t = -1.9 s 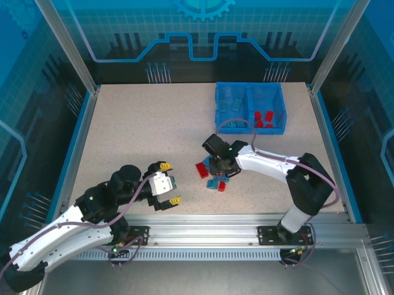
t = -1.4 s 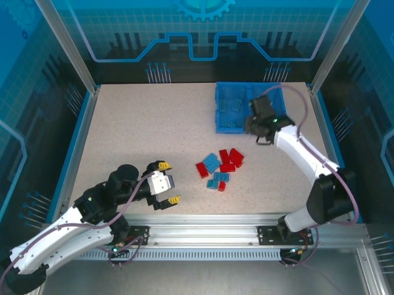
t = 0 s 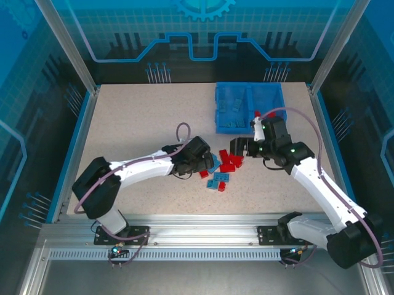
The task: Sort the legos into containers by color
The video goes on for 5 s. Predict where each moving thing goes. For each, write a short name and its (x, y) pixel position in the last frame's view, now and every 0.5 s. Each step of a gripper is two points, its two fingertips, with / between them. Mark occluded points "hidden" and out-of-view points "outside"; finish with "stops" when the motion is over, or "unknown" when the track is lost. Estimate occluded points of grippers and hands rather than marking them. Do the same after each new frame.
long blue lego brick: (209, 160) hidden (209, 160) (204, 160) hidden hidden hidden hidden hidden (227, 111) (227, 111)
robot's left gripper: (188, 168)/(208, 163) (195, 156)/(214, 157) (204, 152)/(218, 155) (197, 154)/(209, 156) (198, 158)/(204, 159) (229, 110)/(236, 111) (231, 103)/(242, 106) (223, 102)/(235, 106) (168, 140)/(182, 154) (162, 168)/(171, 194) (163, 170)/(171, 197)
robot's right gripper: (233, 145)/(251, 145) (228, 156)/(246, 156) (228, 157)/(246, 157) (228, 157)/(247, 158) (226, 159)/(245, 159) (234, 150)/(253, 151) (237, 154)/(258, 156) (236, 157)/(256, 158) (201, 173)/(215, 161) (197, 179)/(203, 168) (199, 174)/(201, 169)

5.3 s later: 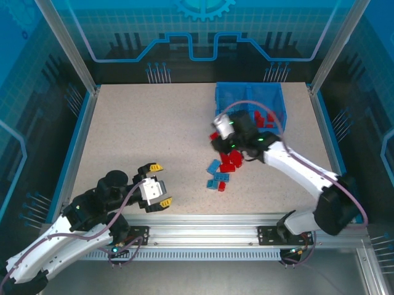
long red lego brick: (217, 138) (242, 120) (268, 102) (259, 108) stops
robot's left gripper: (163, 170)/(171, 197) (162, 169)/(170, 195) (161, 168)/(170, 193) (163, 155)/(180, 173) (189, 148)/(207, 152) (208, 158)/(221, 161) (207, 165)/(218, 167) (205, 166)/(213, 168) (216, 146)/(222, 148) (231, 103)/(237, 104) (229, 109)/(239, 112)
robot's right gripper: (213, 142)/(218, 139) (269, 105)/(275, 106) (267, 99)/(275, 101) (263, 100)/(274, 103) (235, 143)/(249, 144) (231, 168)/(245, 169) (231, 169)/(245, 170) (230, 170)/(244, 171) (234, 165)/(248, 166) (241, 160)/(259, 162) (240, 161)/(259, 163)

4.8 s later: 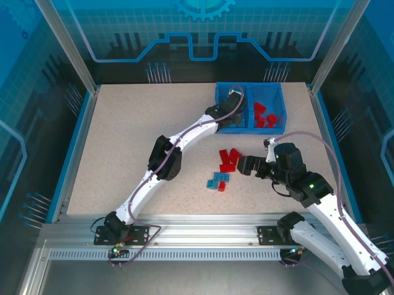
long red lego brick: (237, 155) (237, 155) (237, 155) (237, 155) (240, 156) (247, 152) hidden (262, 98) (265, 101) stops
robot's left gripper: (229, 111)/(236, 113) (229, 108)/(240, 111) (199, 131)/(211, 141) (169, 156)/(182, 179) (170, 156)/(181, 180) (173, 159)/(182, 185) (176, 164)/(182, 191) (171, 161)/(180, 187) (171, 161)/(180, 187) (176, 163)/(183, 189) (176, 164)/(183, 190)
robot's right gripper: (240, 161)/(259, 163) (241, 161)/(261, 162) (231, 160)/(250, 158) (229, 151)/(242, 151) (235, 151)/(242, 151) (243, 150)/(247, 150) (267, 111)/(271, 112) (266, 95)/(270, 96) (265, 99)/(276, 100) (242, 126)/(259, 128) (234, 159)/(247, 158)

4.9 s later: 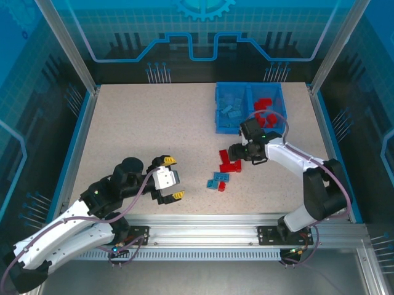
long red lego brick: (238, 163) (240, 164) hidden hidden hidden (267, 113) stops
robot's left gripper: (176, 164)/(183, 190) (176, 164)/(183, 190) (176, 164)/(183, 190) (176, 163)/(183, 190) (174, 162)/(183, 187) (171, 148)/(188, 165) (187, 154)/(206, 154) (202, 180)/(215, 179) (202, 186)/(215, 185) (199, 185)/(212, 186) (199, 185)/(208, 185)
robot's right gripper: (233, 156)/(248, 155) (236, 161)/(242, 161) (247, 146)/(251, 146) (272, 103)/(276, 104) (265, 99)/(271, 99) (265, 96)/(277, 98) (248, 123)/(264, 124) (246, 143)/(263, 144) (246, 144)/(262, 146) (244, 144)/(261, 146) (237, 149)/(253, 150)

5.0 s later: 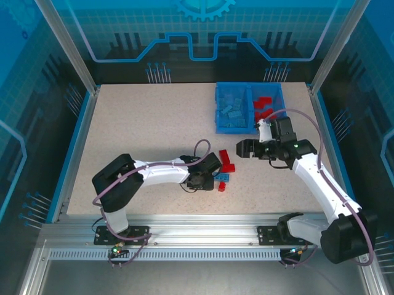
robot's left gripper: (199, 185)/(208, 185) (220, 141)/(231, 143) (229, 109)/(239, 112) (228, 115)/(242, 120) (210, 161)/(228, 165) (207, 175)/(228, 179) (210, 177)/(226, 180) (213, 177)/(222, 179) (219, 180)/(224, 181) (232, 142)/(237, 143) (232, 111)/(236, 112)
robot's right gripper: (238, 149)/(254, 150) (244, 146)/(262, 147) (251, 144)/(271, 146) (253, 145)/(273, 148) (249, 145)/(269, 148) (249, 149)/(269, 152) (249, 150)/(269, 153) (249, 150)/(269, 153) (245, 159)/(263, 162) (249, 158)/(267, 164) (252, 155)/(270, 161)

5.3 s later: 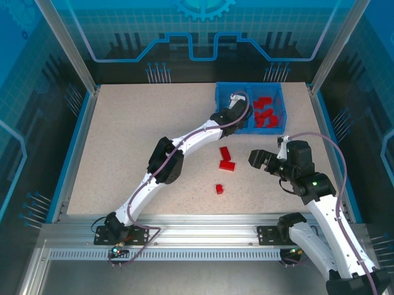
long red lego brick: (225, 154) (225, 154) (225, 154) (225, 154) hidden hidden (280, 114) (271, 108) (261, 108) stops
robot's left gripper: (228, 114)/(236, 116) (220, 108)/(230, 111) (183, 147)/(195, 160) (171, 161)/(182, 186) (173, 161)/(183, 186) (180, 157)/(188, 184) (173, 156)/(183, 181) (164, 150)/(177, 174) (165, 151)/(178, 175) (169, 154)/(180, 178) (172, 158)/(181, 182)
robot's right gripper: (252, 155)/(270, 161) (246, 158)/(265, 162) (224, 156)/(242, 156) (219, 154)/(230, 152) (224, 154)/(230, 153) (251, 124)/(257, 124) (280, 112)/(286, 115) (272, 102)/(279, 104) (265, 113)/(276, 116) (221, 163)/(240, 156) (220, 172)/(233, 162)

